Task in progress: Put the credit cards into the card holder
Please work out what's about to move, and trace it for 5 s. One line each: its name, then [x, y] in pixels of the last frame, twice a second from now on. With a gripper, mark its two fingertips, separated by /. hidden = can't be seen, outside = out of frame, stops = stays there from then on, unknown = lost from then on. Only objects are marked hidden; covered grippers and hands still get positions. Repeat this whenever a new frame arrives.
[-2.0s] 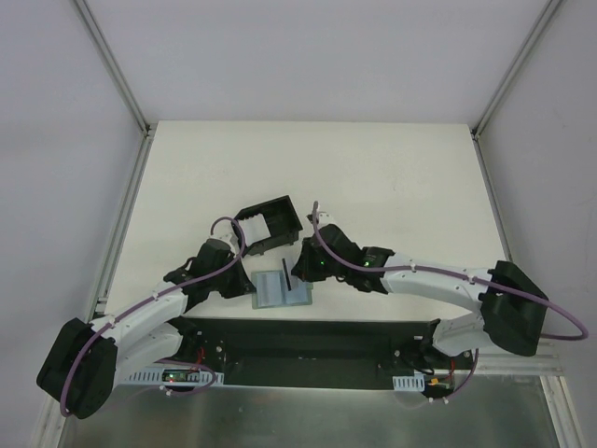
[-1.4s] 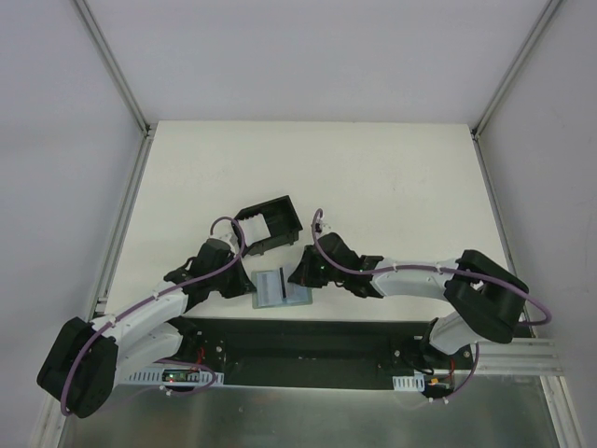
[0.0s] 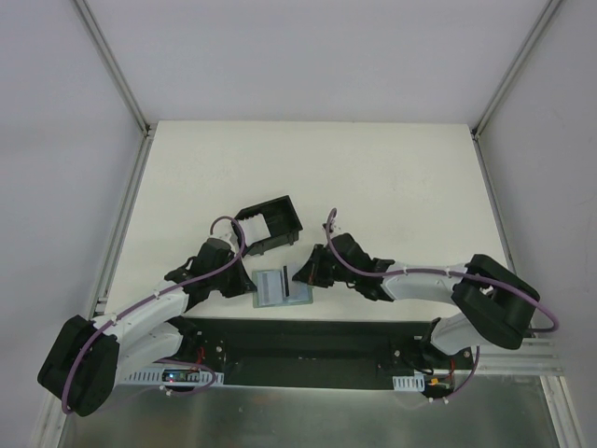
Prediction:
white credit card with black stripe: [292, 280] [291, 282] [289, 284] [288, 285] [287, 285] [281, 286] [278, 287] [275, 287] [274, 287] stops
robot's right gripper: [293, 278]/[293, 278] [292, 283]/[292, 283] [291, 281]/[291, 281] [289, 283]/[289, 283] [290, 281]/[290, 281] [284, 285]/[284, 285] [283, 285]/[287, 287] [275, 285]/[284, 286] [272, 285]/[282, 286] [275, 289]/[287, 289] [269, 291]/[279, 291]

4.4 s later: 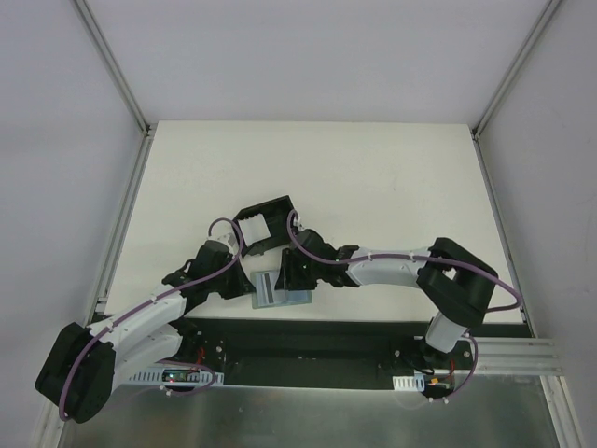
robot's right gripper: [276, 288]/[288, 288] [269, 291]/[280, 291] [267, 292]/[276, 292] [277, 274]/[288, 273] [292, 276]/[304, 276] [309, 283]/[319, 277] [307, 291]/[311, 280] [306, 294]/[308, 282] [302, 288]/[303, 285] [303, 288]/[304, 286] [294, 283]/[294, 283]

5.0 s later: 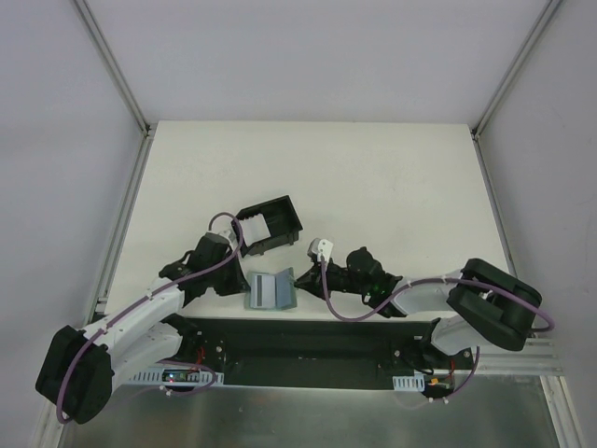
robot's left gripper: [250, 288]/[251, 288] [263, 283]/[266, 282] [279, 283]/[283, 282] [283, 289]/[288, 287] [277, 282]/[285, 281] [267, 287]/[276, 286] [265, 291]/[274, 291] [263, 289]/[272, 289] [257, 286]/[270, 286] [260, 291]/[272, 292] [264, 292]/[273, 291]
robot's right gripper: [293, 284]/[294, 283] [288, 283]/[288, 282] [288, 286]/[290, 282] [296, 281]/[301, 273] [307, 270]/[314, 266] [299, 274]/[305, 273] [300, 280]/[306, 278] [291, 285]/[296, 284] [290, 286]/[294, 286] [289, 289]/[292, 289] [290, 284]/[293, 284]

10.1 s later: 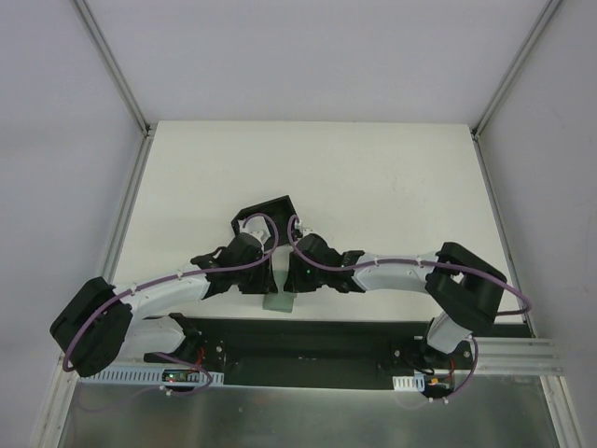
robot's left gripper: [267, 290]/[277, 290] [268, 290]/[277, 290] [268, 290]/[277, 290] [267, 290]/[276, 290] [267, 290]/[276, 290] [267, 290]/[276, 290] [267, 290]/[276, 290] [266, 290]/[275, 290] [266, 290]/[276, 289] [265, 287]/[276, 287] [250, 274]/[263, 273]

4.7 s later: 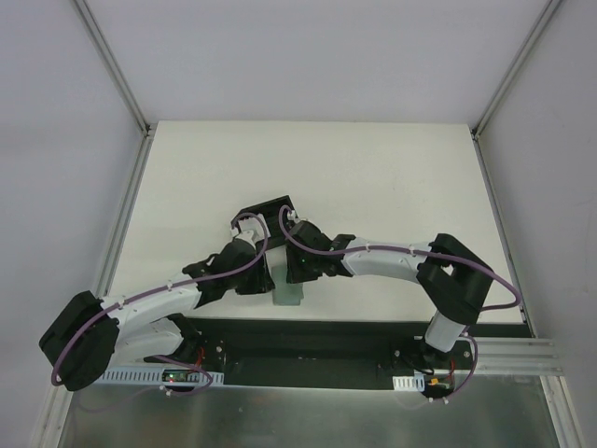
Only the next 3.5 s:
robot's left gripper: [261, 285]/[273, 284] [250, 268]/[262, 267] [257, 261]/[270, 261] [261, 253]/[275, 254] [247, 250]/[268, 250] [201, 234]/[227, 225] [194, 232]/[223, 218] [186, 232]/[215, 217]
robot's right gripper: [289, 279]/[295, 278] [287, 279]/[293, 278] [287, 279]/[293, 278] [286, 277]/[301, 276] [302, 267]/[323, 263] [360, 238]/[388, 244] [419, 230]/[450, 241] [424, 237]/[454, 246]

